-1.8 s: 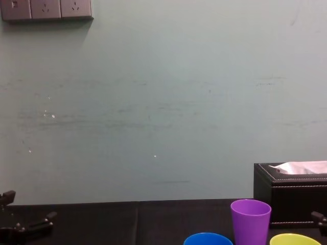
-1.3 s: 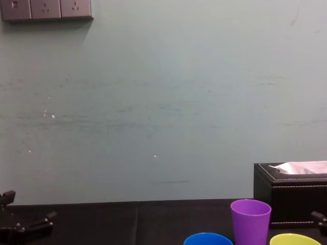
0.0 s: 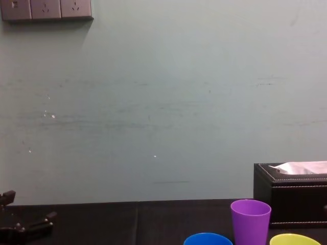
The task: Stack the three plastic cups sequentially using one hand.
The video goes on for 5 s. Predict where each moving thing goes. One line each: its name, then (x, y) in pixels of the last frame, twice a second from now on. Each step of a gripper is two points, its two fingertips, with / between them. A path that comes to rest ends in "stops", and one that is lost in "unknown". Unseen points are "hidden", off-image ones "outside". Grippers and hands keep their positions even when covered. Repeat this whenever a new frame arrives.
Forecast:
yellow-green plastic cup: (295, 241) (295, 241) (295, 241) (295, 241) (295, 241) (295, 241) (295, 241) (295, 241) (295, 240) (296, 240) (293, 231)
right gripper: (325, 209)/(326, 194) outside outside outside outside outside outside outside outside outside (273, 244)/(304, 236)

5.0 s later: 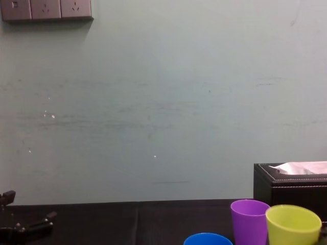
yellow-green plastic cup: (293, 231) (255, 197) (216, 183) (211, 196) (205, 209) (204, 213) (205, 216) (206, 218) (206, 221) (207, 231) (208, 236)
right gripper: (273, 244)/(304, 236) (236, 208)/(265, 194) (197, 190)/(226, 180) (192, 204)/(221, 191) (188, 218)/(217, 203) (186, 224)/(216, 208) (187, 229)/(217, 212) (188, 233)/(218, 216) (189, 238)/(219, 220) (186, 240)/(222, 218) (186, 238)/(224, 215)

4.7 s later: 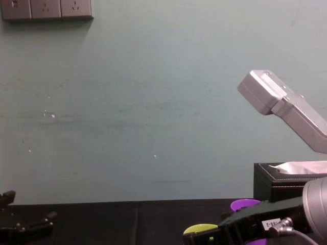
right gripper: (185, 241)/(224, 217) (186, 236)/(224, 213) (199, 196)/(239, 175) (229, 200)/(270, 179) (250, 207)/(292, 187) (264, 218)/(306, 198) (261, 237)/(303, 217) (251, 242)/(291, 224) (248, 243)/(285, 226) (244, 242)/(277, 226) (240, 239)/(270, 225)

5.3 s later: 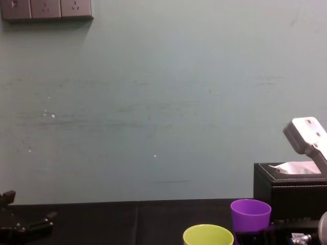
purple plastic cup: (250, 225) (250, 225) (250, 225) (250, 225) (252, 224) (249, 207) (243, 183) (229, 158) (213, 183) (210, 196) (209, 201)
right gripper: (238, 238)/(267, 224) (235, 238)/(261, 223) (233, 236)/(259, 222) (233, 237)/(259, 222) (236, 234)/(257, 225) (234, 216)/(255, 207) (227, 190)/(250, 182) (211, 165)/(240, 156) (195, 190)/(225, 177) (191, 203)/(222, 190) (190, 208)/(221, 194)

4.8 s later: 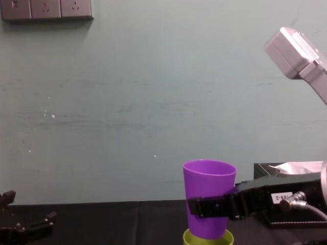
purple plastic cup: (208, 198) (210, 204) (210, 207) (209, 212) (206, 217) (205, 218) (206, 223) (208, 232) stops
right gripper: (190, 206)/(220, 192) (191, 211)/(222, 197) (192, 215)/(223, 200) (191, 222)/(221, 206) (187, 230)/(218, 213) (187, 231)/(217, 214) (186, 231)/(220, 213) (184, 232)/(223, 211) (185, 221)/(226, 200) (204, 203)/(246, 186) (246, 204)/(286, 188)

